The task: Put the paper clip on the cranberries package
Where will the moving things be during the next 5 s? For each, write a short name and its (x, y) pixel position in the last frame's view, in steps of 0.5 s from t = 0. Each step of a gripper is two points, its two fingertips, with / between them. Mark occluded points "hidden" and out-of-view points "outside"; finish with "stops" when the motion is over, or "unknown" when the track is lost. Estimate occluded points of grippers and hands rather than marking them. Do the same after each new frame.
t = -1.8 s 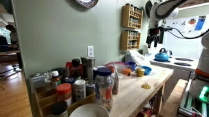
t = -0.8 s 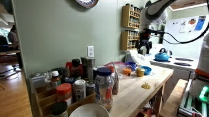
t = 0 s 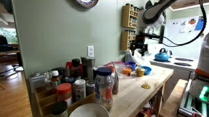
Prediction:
black binder clip: (128, 74) (128, 74) (128, 74) (128, 74) (128, 74) (128, 74) (128, 74) (128, 74) (128, 74) (128, 70) (125, 60)
gripper: (142, 56)/(133, 56) (137, 64)/(128, 63) (135, 70)/(126, 69) (134, 71)/(126, 71) (133, 72)/(126, 71) (132, 72)/(126, 72) (132, 73)/(127, 73) (131, 72)/(127, 72) (130, 72)/(127, 72) (130, 70)/(127, 70) (126, 59)/(124, 58)

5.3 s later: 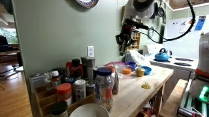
black binder clip: (122, 53) (120, 51) (119, 50) (116, 54) (114, 57) (113, 58) (113, 58) (114, 60) (113, 61) (105, 64) (104, 64)
gripper: (123, 52)/(120, 51) (122, 50)/(119, 49) (121, 48)/(117, 47) (118, 51)/(114, 51) (114, 55)/(110, 56) (115, 55)/(111, 56) (115, 56)/(111, 57) (115, 58)/(112, 59) (117, 58)/(110, 59) (119, 55)/(106, 57) (118, 46)/(104, 47)

